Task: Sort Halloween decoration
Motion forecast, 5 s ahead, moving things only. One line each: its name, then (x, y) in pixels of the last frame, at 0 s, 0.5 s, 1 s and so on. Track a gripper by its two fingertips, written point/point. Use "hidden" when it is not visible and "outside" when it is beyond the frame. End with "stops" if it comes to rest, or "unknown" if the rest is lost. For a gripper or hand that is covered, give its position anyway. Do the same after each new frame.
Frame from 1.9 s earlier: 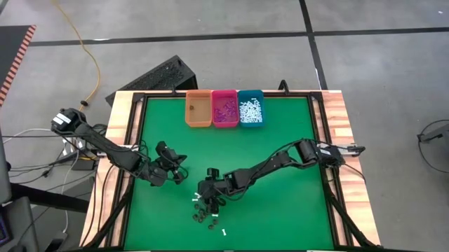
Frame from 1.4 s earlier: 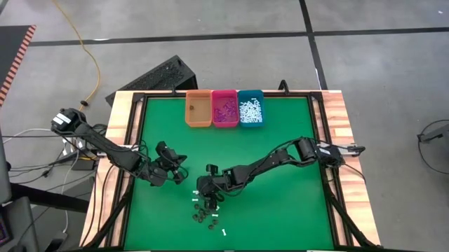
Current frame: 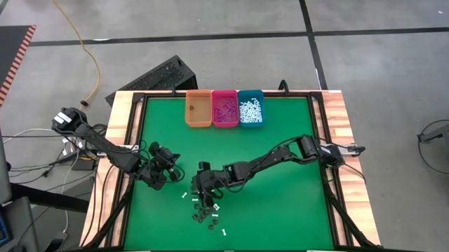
black pumpkin piece: hidden (195, 192) (195, 191) (193, 188) (192, 169) (196, 146) (202, 131) (208, 115) stops
robot's right gripper: (192, 195)/(192, 184) (190, 193)/(190, 183) (191, 191)/(191, 183) (191, 189)/(191, 185) (187, 174)/(187, 170) (187, 139)/(188, 135) (195, 114)/(198, 107) (202, 164)/(202, 156) (207, 216)/(204, 204) (206, 221)/(204, 209) (209, 220)/(206, 209)

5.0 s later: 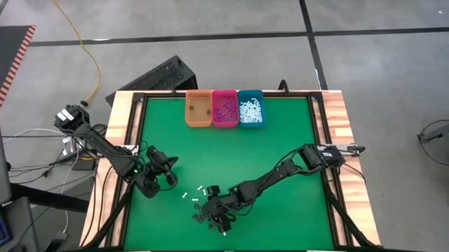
robot's right gripper: (209, 220)/(206, 209) (207, 214)/(206, 207) (204, 207)/(204, 204) (198, 199)/(198, 196) (194, 183)/(194, 181) (191, 113)/(192, 111) (193, 109)/(196, 103) (226, 181)/(225, 174) (227, 225)/(227, 217) (231, 236)/(229, 225) (230, 236)/(226, 223)

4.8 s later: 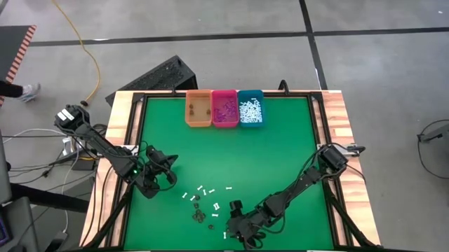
black pumpkin piece: (228, 230) (228, 230) hidden hidden hidden hidden hidden (234, 203) (234, 203) (234, 203) (230, 193)
robot's right gripper: (230, 237)/(227, 224) (232, 237)/(227, 225) (230, 237)/(224, 225) (228, 239)/(222, 228) (229, 232)/(226, 226) (226, 222)/(224, 219) (217, 200)/(216, 197) (237, 192)/(237, 191) (240, 199)/(239, 194) (235, 210)/(233, 199) (234, 207)/(232, 199)

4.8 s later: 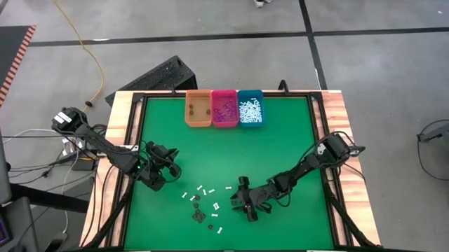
black pumpkin piece: (234, 203) (224, 177) (215, 151) (206, 129) (198, 113) (196, 100) stops
robot's right gripper: (234, 209)/(232, 198) (233, 205)/(232, 201) (222, 177)/(222, 172) (207, 119)/(209, 115) (194, 109)/(199, 102) (195, 145)/(194, 134) (198, 186)/(196, 174) (198, 193)/(195, 182) (199, 192)/(197, 184) (199, 187)/(198, 187) (201, 168)/(201, 168)

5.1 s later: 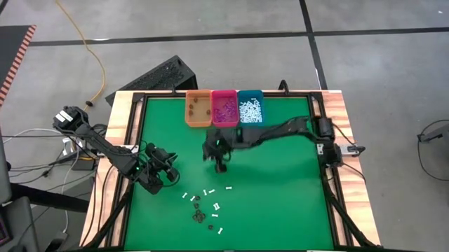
small white bone: (229, 188) (229, 188) (229, 188) (229, 188) (229, 187) (229, 186) (228, 184) (221, 178) (215, 172) (208, 166) (200, 165)
robot's right gripper: (203, 159)/(203, 158) (237, 112)/(237, 111) (238, 117)/(241, 112) (225, 175)/(224, 168) (224, 191)/(224, 185) (236, 186)/(236, 182) (233, 185)/(233, 185) (231, 180)/(231, 179) (219, 181)/(218, 173) (208, 170)/(207, 163) (200, 170)/(199, 164)

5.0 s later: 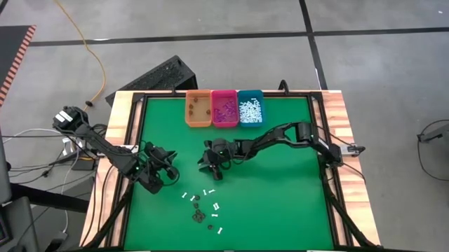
small white bone: (200, 165) (199, 166) hidden hidden (202, 129) (202, 128) (202, 128) (202, 128) hidden hidden hidden
robot's left gripper: (176, 152)/(178, 153) (176, 152)/(177, 154) (176, 152)/(177, 154) (176, 152)/(177, 154) (175, 152)/(176, 153) (186, 140)/(186, 140) (195, 124)/(195, 124) (199, 128)/(199, 128) (200, 127)/(200, 127) (205, 138)/(205, 138) (207, 149)/(207, 149)
robot's right gripper: (200, 170)/(199, 164) (202, 169)/(201, 166) (201, 165)/(201, 165) (213, 141)/(213, 140) (203, 139)/(203, 139) (207, 129)/(207, 128) (226, 124)/(226, 124) (231, 133)/(231, 132) (231, 136)/(231, 136) (232, 141)/(232, 140) (237, 146)/(237, 146)

